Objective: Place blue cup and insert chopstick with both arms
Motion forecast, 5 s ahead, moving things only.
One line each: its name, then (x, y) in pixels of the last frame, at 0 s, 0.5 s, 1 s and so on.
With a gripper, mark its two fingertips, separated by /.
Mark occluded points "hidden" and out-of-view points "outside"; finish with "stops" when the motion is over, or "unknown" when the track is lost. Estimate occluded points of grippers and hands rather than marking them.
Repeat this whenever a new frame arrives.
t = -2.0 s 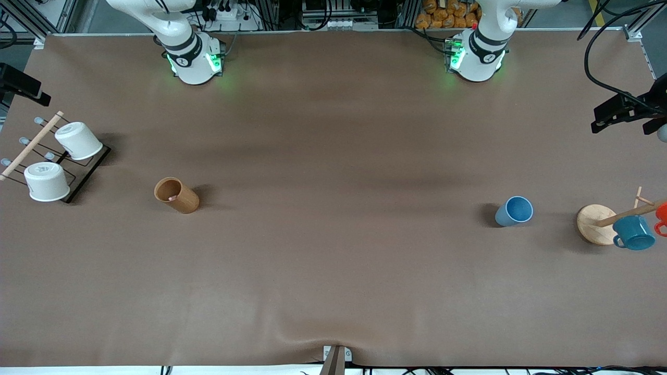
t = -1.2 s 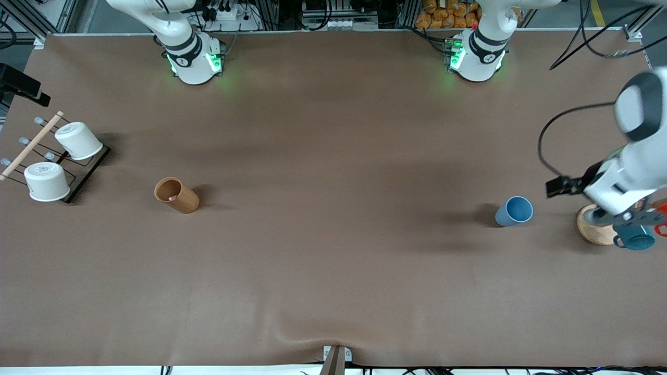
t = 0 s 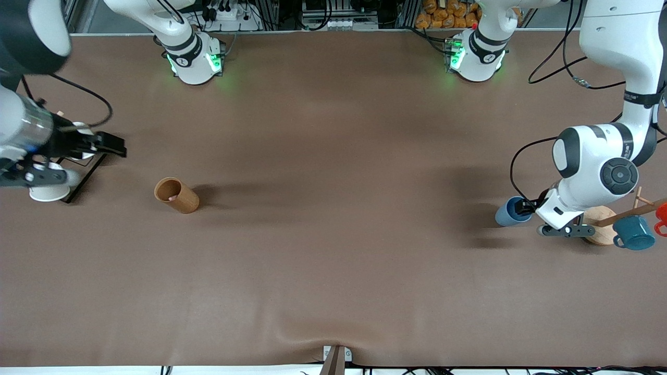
blue cup: (514, 211) (491, 210) (457, 202) (381, 173) hidden hidden (337, 157) stops
pink chopstick: (177, 199) hidden hidden hidden hidden hidden hidden (158, 179) (204, 165) (262, 147) (314, 132)
robot's left gripper: (519, 212)/(544, 212) (524, 215)/(526, 215) (464, 206)/(466, 207) (386, 175)/(387, 175) (351, 155)/(353, 155) (343, 157)/(347, 157) (348, 157)/(372, 153) (411, 167)/(445, 154) (497, 189)/(534, 181) (548, 176)/(590, 172) (544, 142)/(589, 139)
robot's right gripper: (84, 155)/(124, 153) (117, 187)/(154, 185) (141, 206)/(176, 210) (152, 199)/(185, 202) (157, 196)/(188, 199) (168, 197)/(176, 197) (166, 196)/(170, 196) (148, 177)/(152, 177) (194, 161)/(198, 160) (258, 133)/(263, 132) (312, 115)/(316, 114)

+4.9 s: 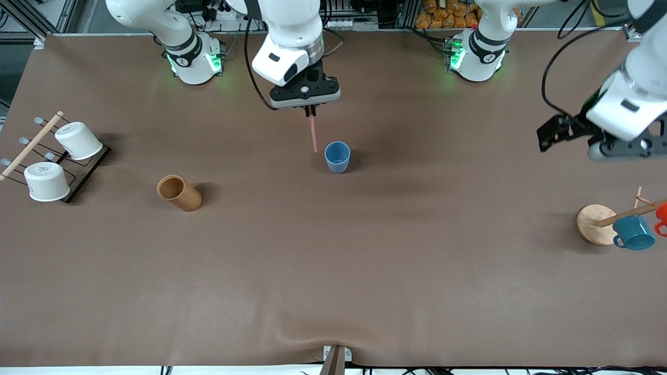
pink chopstick: (313, 131) (326, 135) (337, 139) (337, 142) (338, 146) (338, 150) (338, 154) (337, 158) (334, 160) stops
robot's right gripper: (309, 114)/(314, 113) (328, 119)/(332, 119) (334, 123)/(338, 123) (335, 124)/(339, 124) (336, 128)/(339, 128) (339, 137)/(343, 136) (337, 142)/(341, 142) (336, 144)/(340, 144) (329, 144)/(347, 143) (323, 142)/(354, 141) (304, 129)/(338, 128)

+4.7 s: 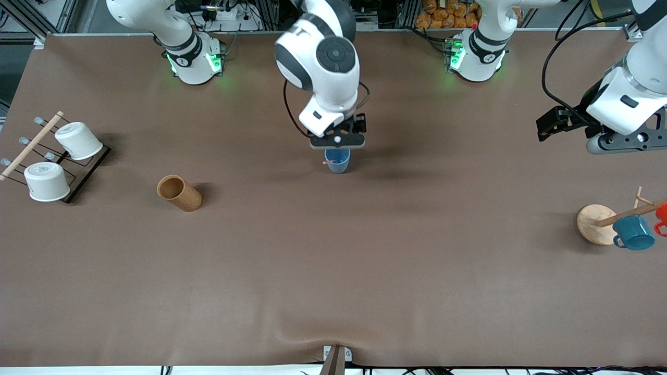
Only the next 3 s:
robot's left gripper: (541, 138)/(584, 135) (542, 138)/(585, 135) (542, 138)/(585, 135) (542, 138)/(585, 135) (542, 138)/(585, 135) (542, 138)/(585, 135) (552, 133)/(597, 130)
robot's right gripper: (321, 136)/(352, 135) (278, 137)/(314, 136) (171, 154)/(209, 154) (36, 133)/(77, 130) outside/(32, 94) outside/(38, 93) outside/(43, 93)

